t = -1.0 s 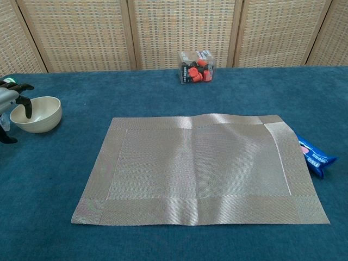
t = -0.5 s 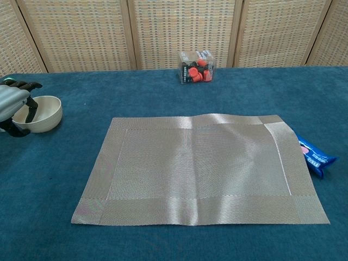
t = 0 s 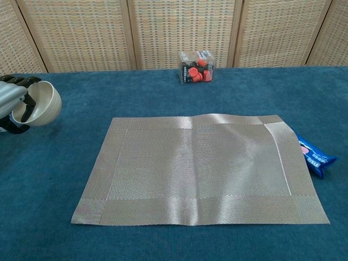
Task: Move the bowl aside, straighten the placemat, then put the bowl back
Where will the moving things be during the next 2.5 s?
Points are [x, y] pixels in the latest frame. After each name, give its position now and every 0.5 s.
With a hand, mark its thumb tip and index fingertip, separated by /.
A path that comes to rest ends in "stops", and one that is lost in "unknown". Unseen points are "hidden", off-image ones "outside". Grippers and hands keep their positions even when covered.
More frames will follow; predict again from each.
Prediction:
cream bowl: [36, 103] [83, 104] [130, 120] [163, 134] [166, 139] [160, 137]
silver robot hand with black fingers: [28, 127]/[23, 121] [70, 129]/[64, 124] [113, 145]/[109, 140] [145, 157]/[145, 148] [140, 159]/[160, 134] [116, 147]/[144, 101]

